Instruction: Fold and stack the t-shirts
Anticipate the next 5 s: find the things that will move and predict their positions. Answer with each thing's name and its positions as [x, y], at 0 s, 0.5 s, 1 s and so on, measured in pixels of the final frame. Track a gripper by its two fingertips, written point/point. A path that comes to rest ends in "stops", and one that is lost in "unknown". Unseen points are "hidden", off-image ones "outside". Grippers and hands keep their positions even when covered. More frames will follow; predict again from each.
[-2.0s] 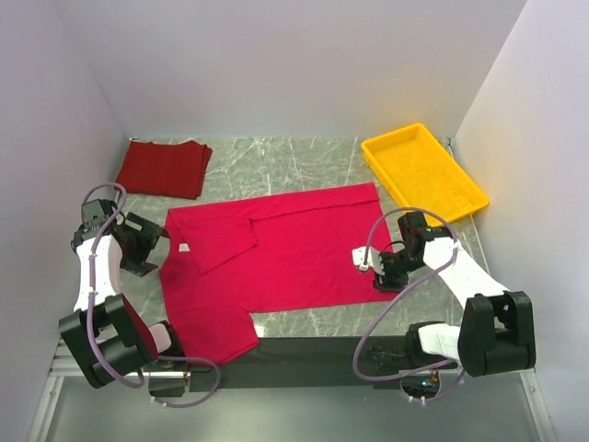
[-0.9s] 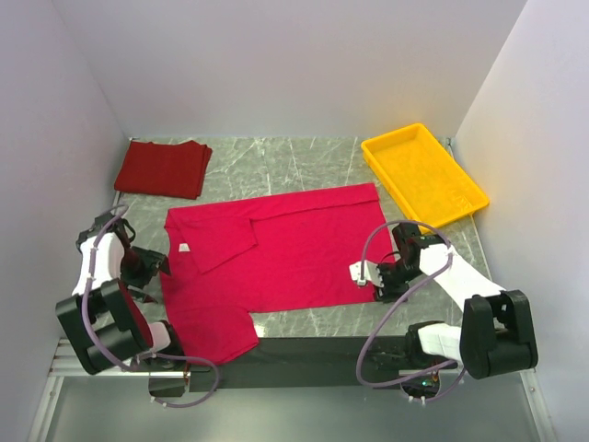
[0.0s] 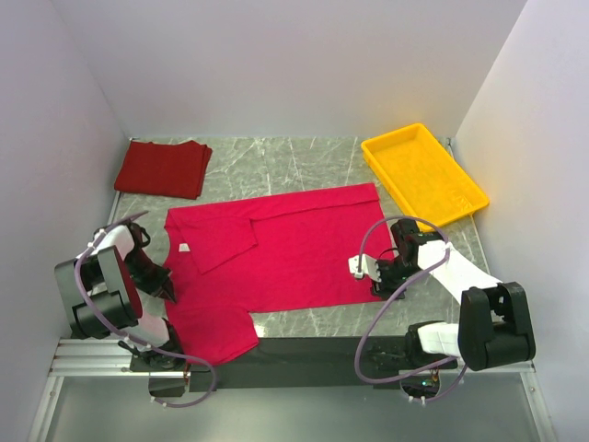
bright red t-shirt: [265, 263] [265, 263] [265, 263] [266, 263] [267, 262] [267, 262] [267, 262] [264, 254] [264, 252] stops
robot's left gripper: [174, 302]/[174, 302] [168, 311]/[176, 301] [165, 316]/[174, 307] [171, 306]/[171, 306] [175, 286]/[175, 286] [182, 286]/[182, 286] [182, 288]/[182, 288] [175, 282]/[175, 282] [177, 277]/[177, 277] [170, 276]/[170, 276] [172, 273]/[172, 273]
robot's right gripper: [381, 299]/[378, 283] [379, 298]/[375, 282] [374, 294]/[371, 278] [375, 290]/[372, 274] [383, 297]/[378, 281] [395, 301]/[391, 289] [393, 294]/[393, 294] [394, 250]/[394, 250] [389, 247]/[389, 247] [386, 232]/[386, 232] [382, 228]/[382, 228]

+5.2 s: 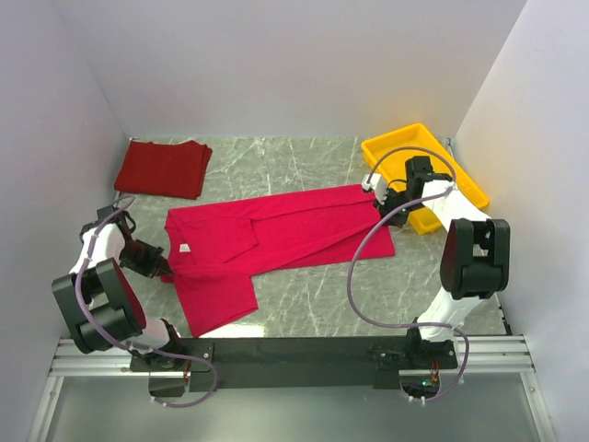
robot's left gripper: [172, 273]/[172, 273] [169, 262]/[169, 262] [172, 261]/[172, 261] [172, 260]/[172, 260] [172, 258]/[172, 258] [171, 259]/[171, 259] [171, 264]/[171, 264] [163, 250]/[170, 238] [162, 253]/[174, 234] [186, 300]/[196, 287] [196, 313]/[204, 306]
robot's right gripper: [382, 224]/[382, 224] [382, 216]/[382, 216] [381, 213]/[381, 213] [381, 214]/[381, 214] [381, 213]/[381, 213] [378, 212]/[378, 212] [378, 210]/[378, 210] [375, 205]/[381, 199] [361, 212]/[365, 206] [346, 239]/[348, 232] [344, 234]/[346, 227]

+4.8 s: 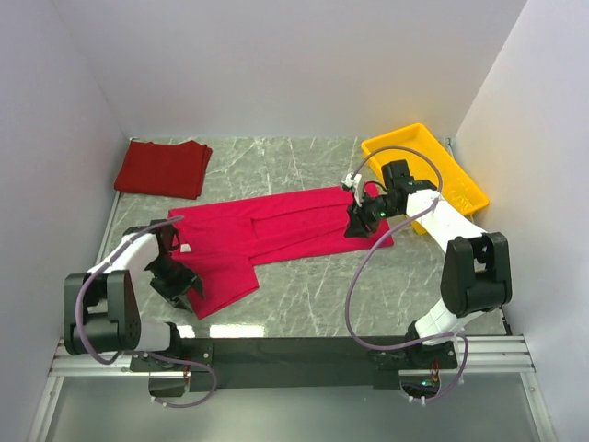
bright red t-shirt: [264, 242] [264, 242] [272, 233] stops
robot's left gripper: [191, 311]/[203, 299] [203, 314]/[203, 314] [205, 243]/[205, 243] [201, 211]/[201, 211] [201, 209]/[201, 209] [200, 203]/[200, 202] [186, 196]/[191, 188] [173, 215]/[182, 207] [164, 255]/[174, 246] [166, 264]/[174, 258] [160, 268]/[168, 262]
robot's right gripper: [344, 235]/[347, 228] [346, 232]/[349, 225] [348, 229]/[351, 222] [350, 227]/[353, 220] [350, 227]/[353, 220] [350, 227]/[353, 221] [350, 228]/[354, 222] [356, 227]/[361, 221] [371, 222]/[378, 218] stops

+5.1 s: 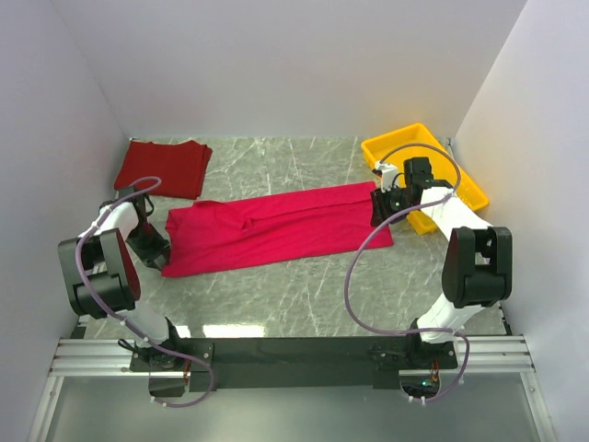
bright red t-shirt: [274, 229] [274, 229] [274, 229] [275, 229] [276, 229] [277, 228] [279, 230] [283, 234] [284, 235] [284, 239] [284, 241]
robot's left gripper: [160, 268]/[168, 263] [169, 264]/[169, 264] [170, 263]/[170, 263] [171, 262]/[171, 262] [170, 260]/[170, 260] [165, 257]/[165, 257] [167, 264]/[167, 264] [160, 272]/[160, 272] [163, 281]/[163, 281] [164, 286]/[164, 286] [162, 290]/[166, 285]
robot's right gripper: [372, 224]/[379, 221] [377, 224]/[385, 221] [383, 230]/[392, 228] [384, 236]/[389, 235] [385, 238]/[385, 238] [394, 232]/[394, 232] [398, 242]/[398, 242] [402, 244]/[402, 244] [405, 237]/[405, 237] [406, 244]/[406, 244] [404, 242]/[411, 240]

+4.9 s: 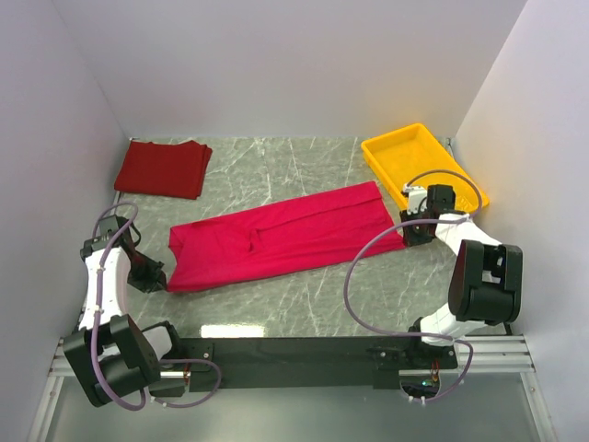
robot's left gripper: [164, 288]/[165, 287] [158, 256]/[165, 245] [201, 229]/[201, 229] [196, 218]/[196, 218] [172, 209]/[179, 202] [178, 284]/[184, 277] [174, 293]/[181, 286] [178, 295]/[185, 289] [168, 292]/[176, 286] [156, 232]/[166, 222] [173, 230]/[180, 221]
robot's right gripper: [405, 242]/[409, 241] [392, 235]/[402, 230] [380, 233]/[389, 228] [381, 233]/[389, 228] [384, 232]/[394, 227] [387, 244]/[397, 239] [389, 240]/[399, 236] [390, 238]/[400, 235] [386, 242]/[396, 240] [375, 216]/[384, 211] [363, 199]/[371, 195]

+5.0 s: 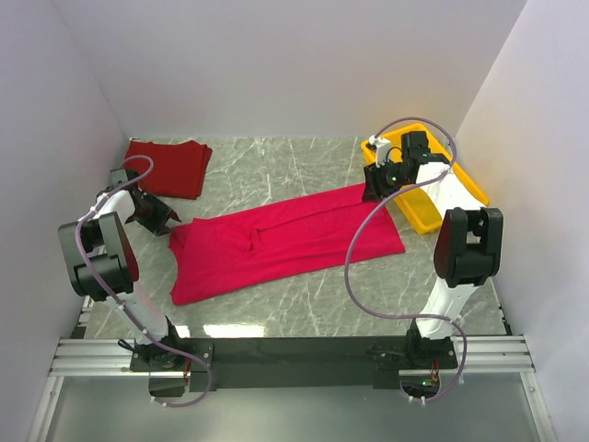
bright red t-shirt: [282, 243] [282, 243] [279, 237] [272, 232] stops
robot's left gripper: [173, 230]/[180, 221] [172, 233]/[178, 224] [176, 221]/[176, 221] [167, 206]/[168, 204] [151, 222]/[160, 211] [156, 260]/[165, 248] [154, 259]/[162, 248] [151, 264]/[160, 254] [154, 263]/[163, 254] [162, 265]/[172, 259] [158, 264]/[165, 260]
robot's right gripper: [363, 199]/[371, 195] [363, 200]/[371, 195] [363, 200]/[372, 196] [365, 202]/[374, 197] [371, 235]/[380, 230] [367, 228]/[375, 224] [371, 227]/[371, 227] [372, 215]/[372, 215] stops

